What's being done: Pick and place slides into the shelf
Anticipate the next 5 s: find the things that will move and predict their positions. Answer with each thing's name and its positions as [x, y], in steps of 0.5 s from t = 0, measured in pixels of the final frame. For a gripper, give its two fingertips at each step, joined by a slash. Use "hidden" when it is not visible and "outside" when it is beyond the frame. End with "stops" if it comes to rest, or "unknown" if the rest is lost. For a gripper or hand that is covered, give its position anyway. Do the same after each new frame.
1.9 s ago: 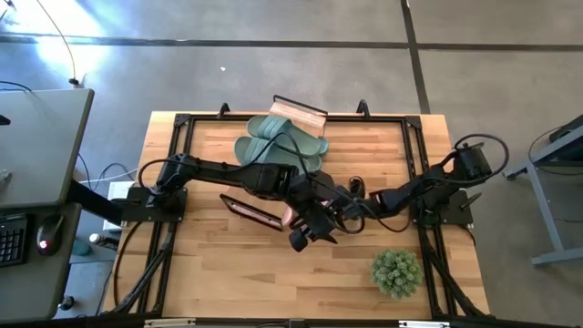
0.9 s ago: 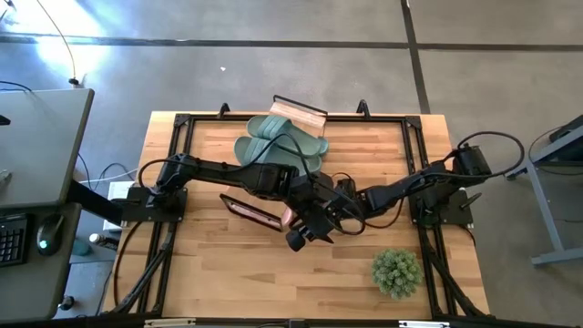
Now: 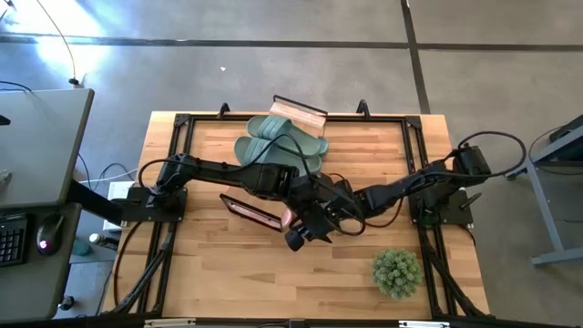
pink slide sandal: hidden hidden hidden [303, 193] [300, 191] [293, 189] [288, 189] stops
robot's left gripper: [340, 235]/[331, 243] [340, 235]/[331, 243] [329, 227]/[320, 236] [296, 225]/[287, 233] [297, 229]/[287, 237] [298, 228]/[288, 236] [298, 226]/[289, 235] [264, 169]/[259, 180] [229, 115]/[230, 126] [203, 121]/[207, 128] [209, 137]/[211, 140]
robot's right gripper: [323, 206]/[335, 202] [333, 197]/[345, 191] [351, 199]/[356, 196] [343, 206]/[343, 206] [332, 205]/[332, 205] [325, 200]/[325, 200] [318, 197]/[318, 197] stops

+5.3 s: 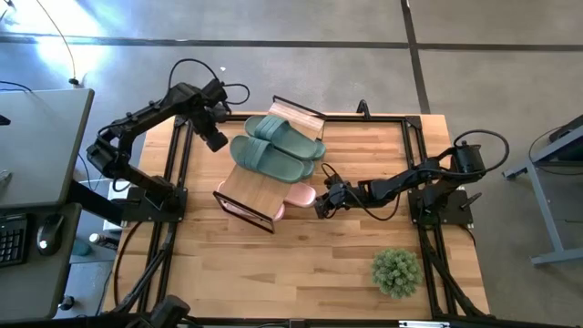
pink slide sandal: [286, 190] [286, 190] [286, 190] [286, 190] [285, 190] [285, 190] [283, 190] [278, 189] stops
robot's left gripper: [210, 138]/[210, 138] [234, 126]/[234, 126] [215, 137]/[215, 137] [206, 167]/[206, 167] [207, 186]/[207, 186] [215, 190]/[215, 190] [221, 191]/[221, 191] stops
robot's right gripper: [316, 199]/[316, 199] [316, 199]/[316, 199] [316, 201]/[316, 201] [315, 204]/[315, 204] [315, 204]/[315, 204] [314, 203]/[314, 203] [313, 202]/[313, 202] [303, 204]/[303, 204] stops

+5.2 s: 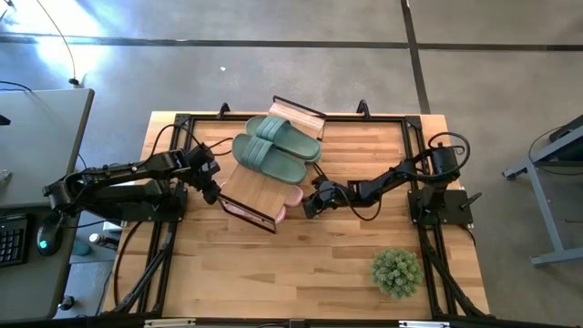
green slide sandal: [269, 159] [268, 159] [268, 159] [268, 159] [268, 159] [268, 159] [268, 159] [268, 159] [252, 145] [236, 131] [235, 131]
robot's left gripper: [219, 192]/[219, 192] [219, 191]/[219, 191] [217, 193]/[217, 193] [209, 191]/[209, 191] [212, 170]/[212, 170] [223, 151]/[223, 151] [227, 137]/[227, 137] [236, 149]/[236, 149] stops
robot's right gripper: [302, 199]/[302, 199] [299, 198]/[299, 198] [302, 200]/[302, 200] [306, 201]/[306, 201] [314, 197]/[314, 197] [323, 191]/[323, 191] [324, 187]/[324, 187] [321, 178]/[321, 178] [323, 185]/[323, 185] [325, 181]/[325, 181] [321, 178]/[321, 178]

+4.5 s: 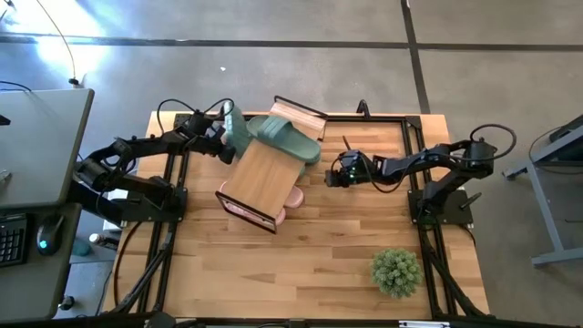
green slide sandal: [236, 131] [235, 131] [233, 133] [226, 137] stops
robot's left gripper: [234, 151]/[234, 151] [232, 149]/[232, 149] [226, 136]/[226, 136] [228, 130]/[228, 130] [228, 127]/[232, 131] [234, 130]/[235, 133] [201, 143]/[203, 145] [216, 156]/[218, 158] [213, 157]/[215, 159] [215, 162]/[218, 163] [217, 162]/[220, 163]
robot's right gripper: [325, 181]/[325, 181] [321, 178]/[321, 178] [320, 180]/[320, 180] [320, 182]/[320, 182] [320, 182]/[320, 182] [320, 186]/[320, 186] [319, 187]/[319, 187] [320, 195]/[320, 195] stops

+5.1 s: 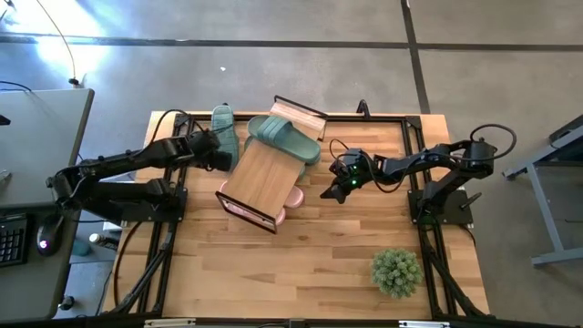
robot's left gripper: [215, 158]/[218, 159] [209, 158]/[212, 157] [218, 160]/[221, 159] [223, 163]/[225, 162] [212, 153]/[215, 152] [204, 160]/[215, 156] [214, 165]/[225, 159] [218, 165]/[228, 159] [221, 160]/[231, 153] [223, 156]/[228, 153] [226, 150]/[227, 149]

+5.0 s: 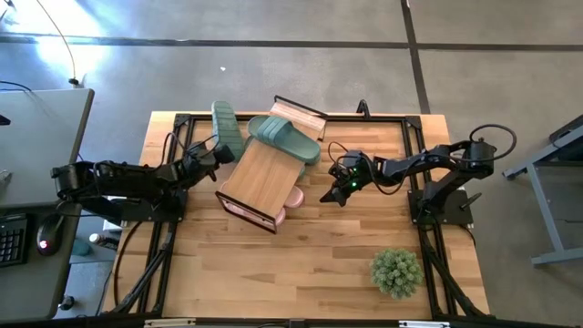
green slide sandal: [228, 133] [218, 113] [208, 93] [219, 76] [257, 103] [267, 150] [266, 163] stops
robot's left gripper: [226, 150]/[227, 149] [225, 137]/[226, 136] [215, 119]/[216, 119] [220, 110]/[222, 111] [239, 119]/[240, 121] [238, 147]/[238, 149] [240, 156]/[239, 157] [243, 160]/[242, 161] [244, 163]/[241, 164] [242, 158]/[234, 161] [237, 152]/[227, 157]
robot's right gripper: [320, 201]/[320, 201] [320, 201]/[320, 201] [320, 200]/[320, 200] [320, 199]/[320, 199] [319, 197]/[319, 197] [325, 179]/[325, 179] stops

